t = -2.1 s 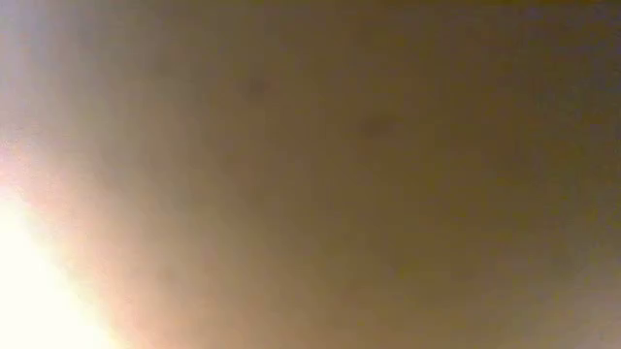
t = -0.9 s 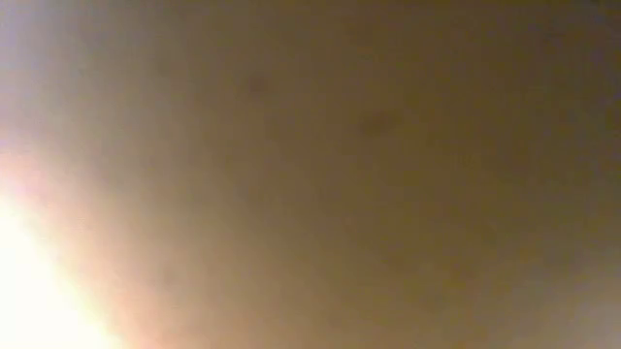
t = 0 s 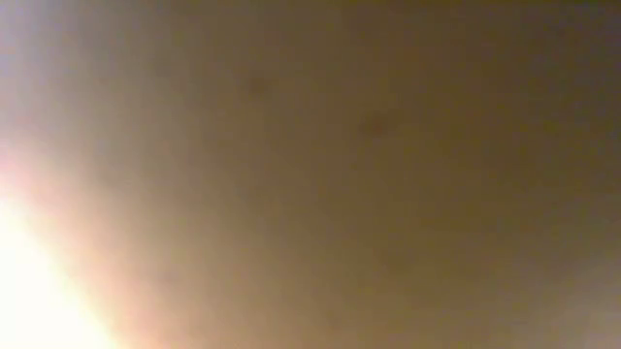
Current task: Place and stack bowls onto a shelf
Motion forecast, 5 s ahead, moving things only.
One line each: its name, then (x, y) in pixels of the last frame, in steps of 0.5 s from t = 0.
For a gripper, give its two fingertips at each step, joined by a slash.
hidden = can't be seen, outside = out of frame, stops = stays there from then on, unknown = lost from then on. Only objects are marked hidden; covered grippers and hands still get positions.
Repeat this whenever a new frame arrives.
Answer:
robot's left gripper: (162, 120)/(162, 119) (162, 116)/(163, 115) (140, 57)/(141, 56) (133, 18)/(134, 17) outside outside outside outside (158, 31)/(158, 28) (170, 53)/(173, 37) (214, 79)/(223, 63)
robot's right gripper: (459, 151)/(459, 151) (459, 151)/(459, 151) (459, 151)/(459, 151) (459, 151)/(459, 151) (459, 150)/(459, 150) (459, 150)/(459, 150) (458, 149)/(458, 149) (452, 117)/(452, 117) (452, 107)/(452, 108) (453, 104)/(452, 108) (453, 97)/(452, 101)

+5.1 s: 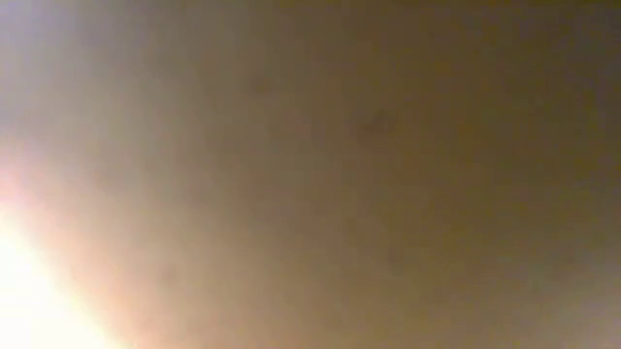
robot's left gripper: (217, 89)/(228, 75) (214, 129)/(232, 120) (243, 152)/(262, 142) (241, 167)/(260, 159) (239, 198)/(256, 194) (252, 195)/(253, 194) (252, 111)/(253, 110) (239, 58)/(240, 58) (222, 55)/(223, 55) (231, 98)/(231, 98) (230, 122)/(230, 122)
robot's right gripper: (453, 97)/(452, 101) (454, 92)/(453, 96) (456, 79)/(454, 83) (456, 79)/(454, 83) (456, 79)/(454, 84) (456, 79)/(454, 84) (456, 80)/(454, 84) (456, 82)/(454, 86) (455, 86)/(453, 90) (454, 93)/(452, 97) (454, 94)/(452, 98)

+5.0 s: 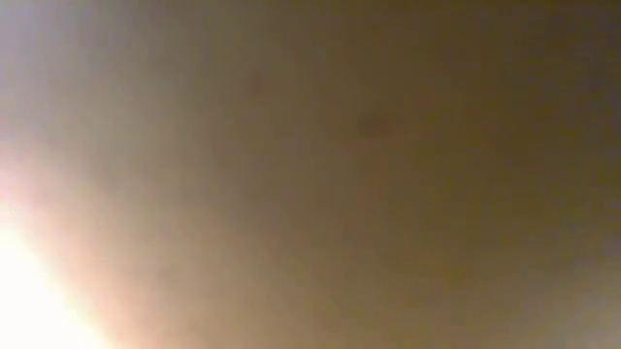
robot's left gripper: (230, 122)/(230, 122) (227, 123)/(229, 122) (229, 122)/(230, 122) (229, 122)/(232, 121) (228, 120)/(236, 118) (236, 63)/(243, 59) (210, 12)/(213, 5) outside stops
robot's right gripper: (454, 94)/(452, 98) (454, 94)/(452, 98) (454, 94)/(452, 98) (454, 94)/(452, 98) (454, 93)/(452, 98) (454, 80)/(452, 83) (499, 60)/(498, 63) (569, 89)/(567, 94) (562, 118)/(561, 123) (573, 139)/(569, 143) (557, 162)/(552, 166)

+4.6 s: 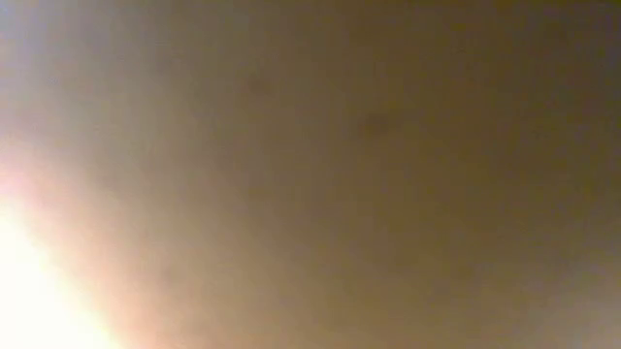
robot's right gripper: (567, 143)/(564, 147) (552, 167)/(547, 171) (538, 186)/(532, 187) (521, 201)/(517, 202) (517, 197)/(517, 197) (481, 107)/(481, 107) (399, 55)/(399, 55) (362, 85)/(362, 85) (364, 105)/(364, 105) (369, 118)/(369, 118) (366, 123)/(366, 123)

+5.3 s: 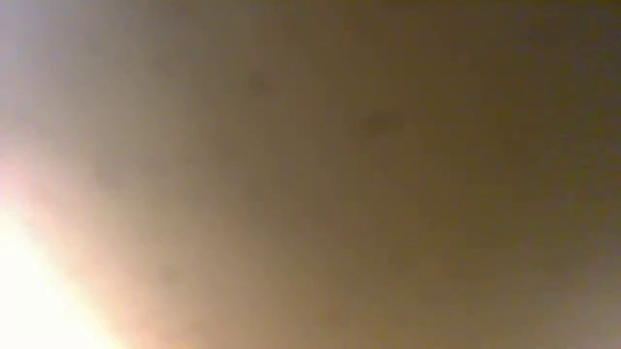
cream bowl: (340, 150) (340, 150) (340, 150) (340, 150) (340, 150) (340, 150) (341, 146) (349, 122) (357, 98) (363, 80) hidden
robot's left gripper: outside outside outside (188, 38)/(188, 27) (191, 64)/(196, 45) (215, 92)/(227, 62) (234, 125)/(250, 96) (235, 155)/(253, 126) (235, 194)/(240, 189) (274, 131)/(276, 129) outside
robot's right gripper: (366, 124)/(366, 124) (362, 121)/(362, 120) (373, 63)/(372, 60) outside outside stops

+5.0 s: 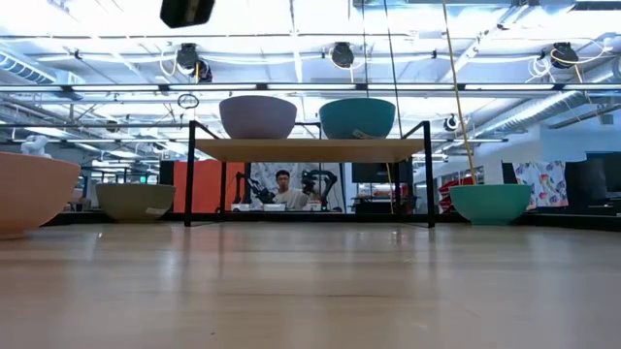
cream bowl: hidden (246, 2) (247, 2) (250, 10) (260, 52) (261, 73) (258, 94) (258, 101) stops
robot's left gripper: outside (232, 19)/(233, 18) (227, 1)/(228, 1) (239, 24)/(240, 23) (245, 72)/(245, 71) (244, 93)/(245, 93) (240, 113)/(240, 113) (240, 119)/(241, 118) (240, 119)/(241, 118) (240, 119)/(242, 118) (240, 117)/(246, 114)

